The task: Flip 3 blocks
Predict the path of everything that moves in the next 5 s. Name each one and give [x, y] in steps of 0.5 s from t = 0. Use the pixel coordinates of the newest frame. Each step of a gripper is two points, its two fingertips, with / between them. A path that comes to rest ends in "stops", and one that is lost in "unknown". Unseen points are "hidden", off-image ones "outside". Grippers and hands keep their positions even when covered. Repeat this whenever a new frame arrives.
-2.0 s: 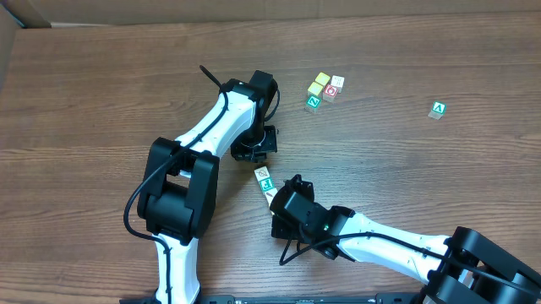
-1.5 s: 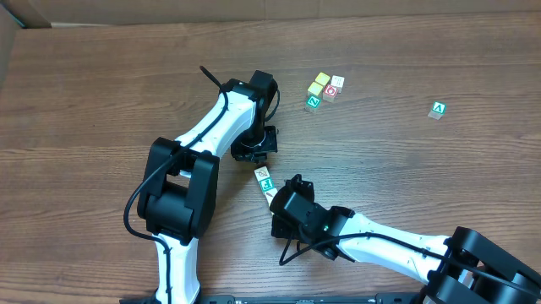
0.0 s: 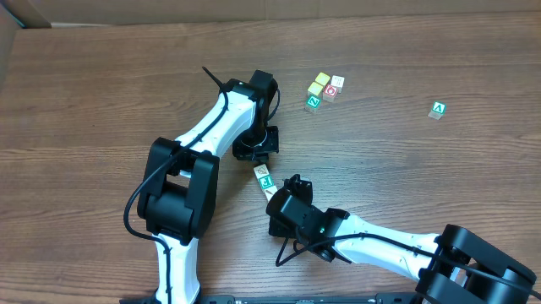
robot's left gripper: [263, 161]/[263, 161] [263, 165]/[263, 165] [262, 168]/[262, 168] [267, 164]/[267, 164] [268, 162]/[268, 162] [255, 123]/[256, 123] [239, 162]/[239, 162] [243, 174]/[243, 174] [237, 156]/[238, 156] [240, 175]/[241, 175] [246, 177]/[246, 177]
robot's right gripper: [278, 218]/[278, 218] [276, 219]/[276, 219] [275, 221]/[275, 221] [271, 219]/[271, 219] [267, 219]/[267, 219] [274, 214]/[274, 214] [301, 182]/[301, 182] [302, 186]/[302, 186] [319, 173]/[324, 175] [308, 169]/[342, 180] [308, 169]/[343, 180]

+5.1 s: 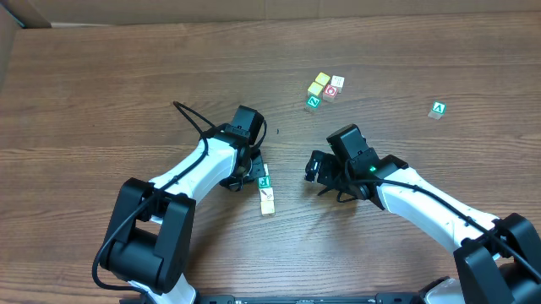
robot's left gripper: [247, 176]/[247, 176] [253, 174]/[253, 174] [249, 182]/[249, 182] [255, 179]/[255, 179] [241, 185]/[241, 185] [227, 164]/[227, 164] [228, 161]/[228, 161] stops
robot's right gripper: [308, 169]/[343, 180] [308, 169]/[343, 180] [308, 168]/[343, 179] [308, 168]/[343, 179] [308, 168]/[343, 179] [316, 166]/[330, 171] [303, 165]/[303, 165] [290, 174]/[290, 174] [285, 167]/[285, 167] [280, 167]/[280, 167] [275, 171]/[275, 171]

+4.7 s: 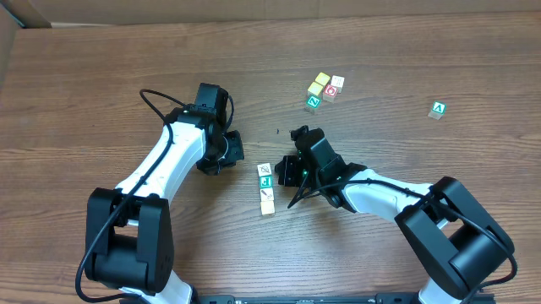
robot's left gripper: [232, 161]/[232, 161] [232, 161]/[232, 161] [232, 161]/[232, 161] [206, 163]/[243, 155] stops
robot's right gripper: [276, 169]/[276, 169] [274, 173]/[274, 173] [275, 173]/[275, 173] [315, 153]/[327, 153] [320, 153]/[359, 148] [320, 152]/[359, 148] [320, 152]/[359, 148] [329, 122]/[374, 118] [418, 104]/[472, 110] [476, 154]/[534, 164] [477, 181]/[529, 191]

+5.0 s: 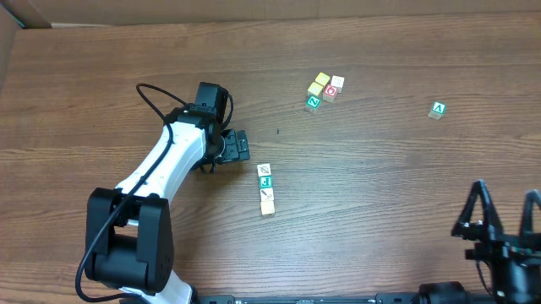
robot's left gripper: [203, 161]/[241, 154] [203, 161]/[241, 154] [203, 161]/[241, 154] [203, 161]/[240, 154] [203, 161]/[240, 154] [203, 161]/[240, 154] [203, 160]/[241, 152] [182, 129]/[228, 121] [113, 188]/[167, 177] [95, 224]/[146, 214] [70, 194]/[130, 208]
robot's right gripper: [477, 181]/[529, 191] [454, 162]/[501, 159] [428, 161]/[471, 159] [406, 169]/[447, 170] [400, 172]/[445, 168] stops

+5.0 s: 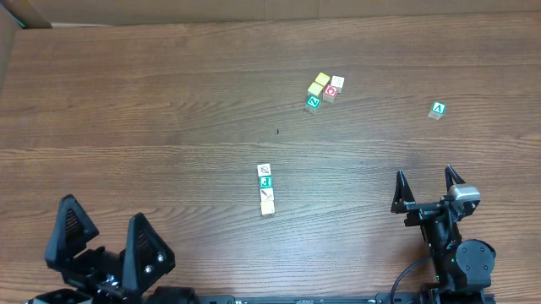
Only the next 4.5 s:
robot's left gripper: [70, 194]/[130, 208] [133, 165]/[179, 168] [161, 180]/[199, 174] [160, 181]/[202, 178] stops

